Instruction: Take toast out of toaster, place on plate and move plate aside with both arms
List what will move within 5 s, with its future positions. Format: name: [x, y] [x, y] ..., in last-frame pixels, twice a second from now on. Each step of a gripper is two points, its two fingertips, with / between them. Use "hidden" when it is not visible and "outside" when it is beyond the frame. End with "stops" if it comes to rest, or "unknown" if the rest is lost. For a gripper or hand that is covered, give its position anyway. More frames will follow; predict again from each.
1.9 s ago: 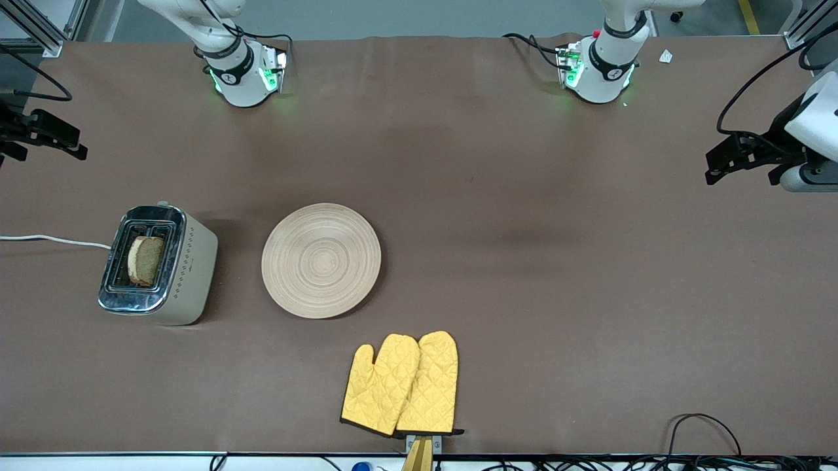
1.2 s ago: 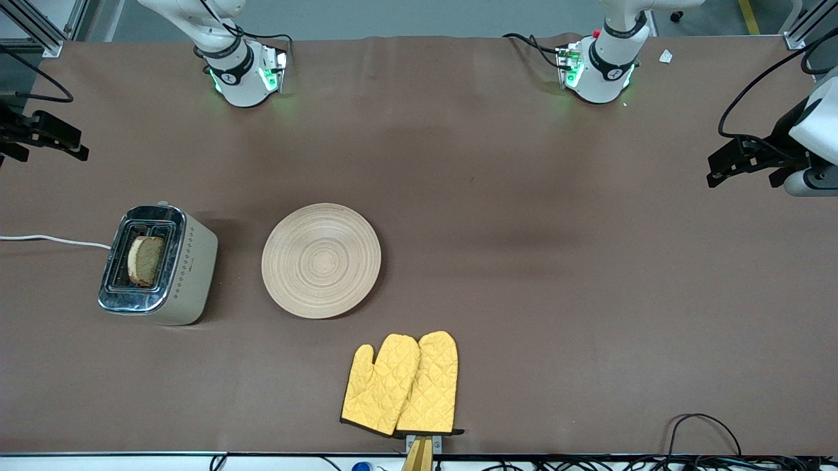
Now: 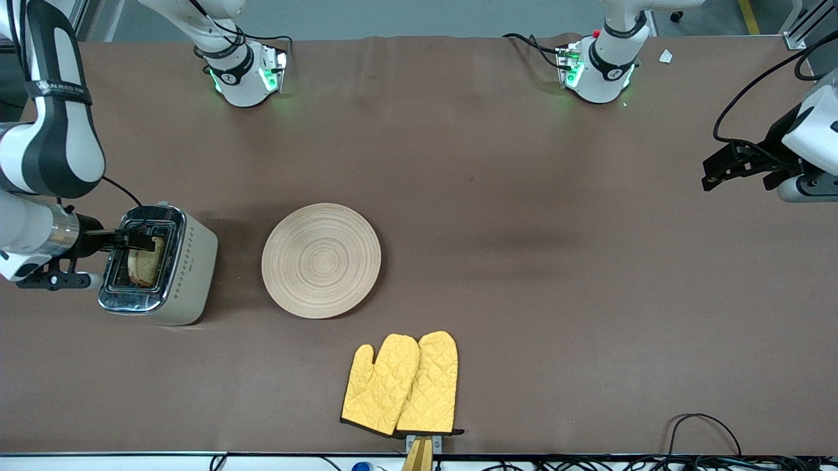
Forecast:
slice of toast: [148, 260] [148, 260] [147, 259] [137, 238] [155, 229] [239, 249] [299, 254] [322, 257] [312, 260] [297, 259] [292, 258]
robot's left gripper: [707, 186]/[764, 185] [709, 187]/[765, 185] [708, 187]/[765, 186] [706, 191]/[762, 190] [709, 194]/[764, 192] [713, 195]/[769, 193] [715, 196]/[771, 193] [715, 196]/[771, 193] [715, 196]/[771, 193] [703, 195]/[755, 193] [646, 204]/[690, 206]
robot's right gripper: [109, 247]/[150, 247] [123, 250]/[151, 250] [136, 253]/[140, 252] [98, 232]/[103, 231] [127, 211]/[132, 210] [221, 246]/[225, 245] [287, 242]/[290, 242] [312, 247]/[314, 247] [288, 253]/[290, 253] [274, 250]/[276, 249] [254, 249]/[269, 248]

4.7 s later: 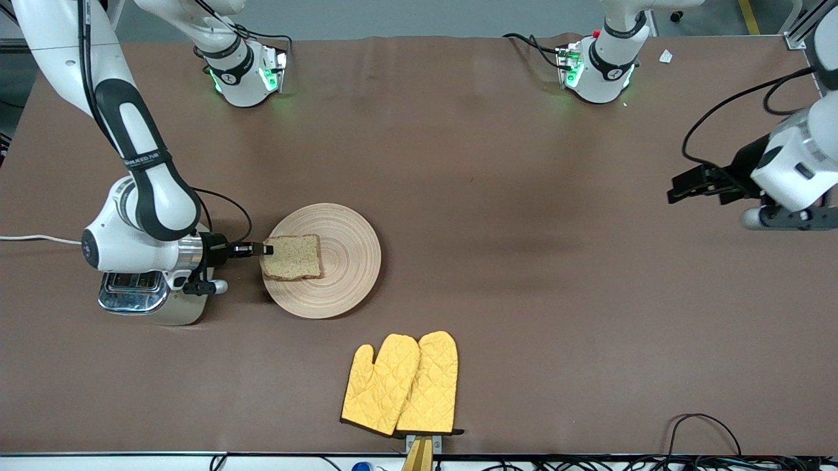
slice of toast: [292, 258] [292, 258] [292, 259] [292, 259] [292, 259] [292, 259] [292, 259] [290, 260] [285, 268] [314, 282] [406, 279]
round wooden plate: [321, 260] [321, 260] [321, 260] [321, 260] [321, 260] [321, 260] [321, 260] [318, 261] [313, 265] [343, 280] [438, 280]
robot's left gripper: [673, 198]/[721, 199] [642, 203]/[687, 206] [595, 218]/[633, 222] [504, 255]/[531, 253] [408, 267]/[432, 264] [376, 262]/[400, 261] [359, 257]/[383, 257] [357, 256]/[370, 258] [360, 259]/[362, 259] [382, 283]/[384, 283] [459, 295]/[460, 295]
robot's right gripper: [266, 250]/[272, 249] [244, 246]/[269, 244] [183, 239]/[220, 232] [72, 187]/[123, 183] [19, 157]/[75, 152] stops

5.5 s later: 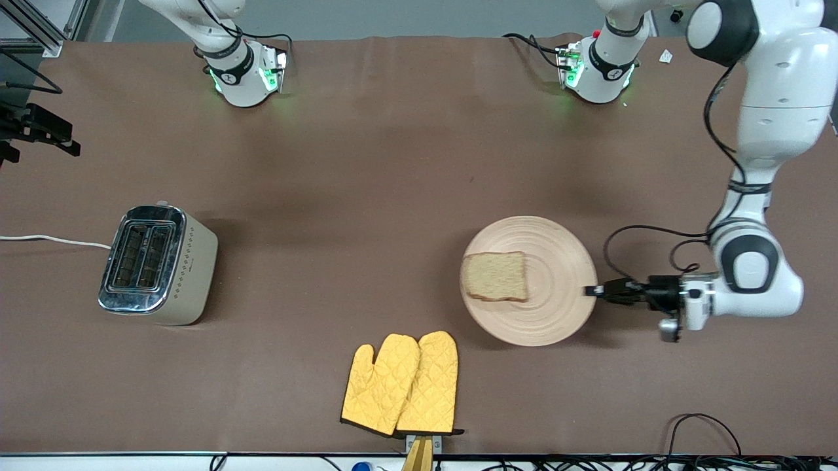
slice of toast: [495, 276] [533, 273] [563, 271] stops
round wooden plate: [529, 280] [565, 276] [593, 272] stops
robot's left gripper: [584, 292]/[584, 293] [641, 283]/[641, 284] [645, 279]/[646, 281] [672, 276]/[680, 286] [698, 272]/[726, 285] [703, 232]/[751, 244] [699, 202]/[755, 209] [680, 191]/[736, 197] [680, 189]/[737, 195] [706, 190]/[763, 193] [708, 191]/[766, 194]

